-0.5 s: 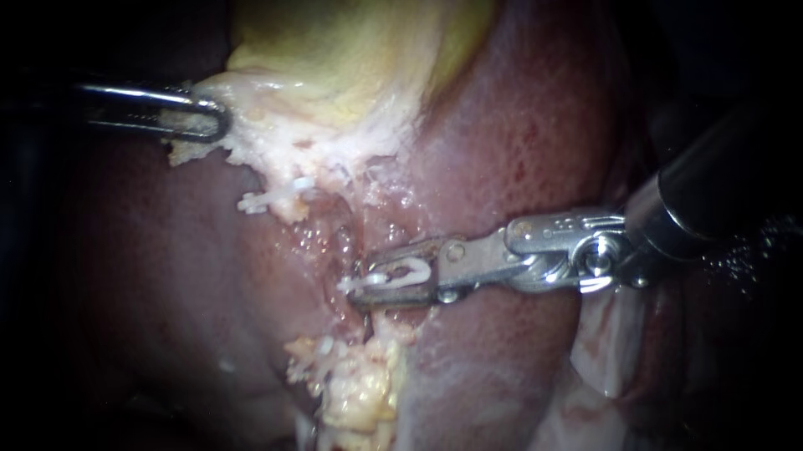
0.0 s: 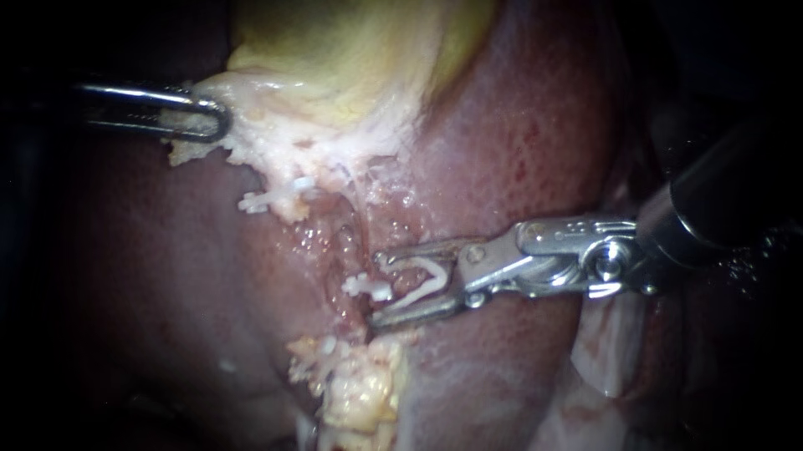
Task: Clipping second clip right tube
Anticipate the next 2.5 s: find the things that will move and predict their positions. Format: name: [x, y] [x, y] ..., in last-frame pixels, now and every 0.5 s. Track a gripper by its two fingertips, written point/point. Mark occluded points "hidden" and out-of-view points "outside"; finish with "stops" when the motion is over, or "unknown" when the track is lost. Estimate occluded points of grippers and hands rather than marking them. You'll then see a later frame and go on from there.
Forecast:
white surgical clip: [413, 284] [412, 269] [381, 269] [362, 280] [356, 296] [349, 312]
right gripper: [376, 258]/[371, 323] [379, 243]/[366, 308] [355, 247]/[335, 301] [330, 262]/[314, 308] [316, 288]/[306, 319] [302, 313]/[299, 331]

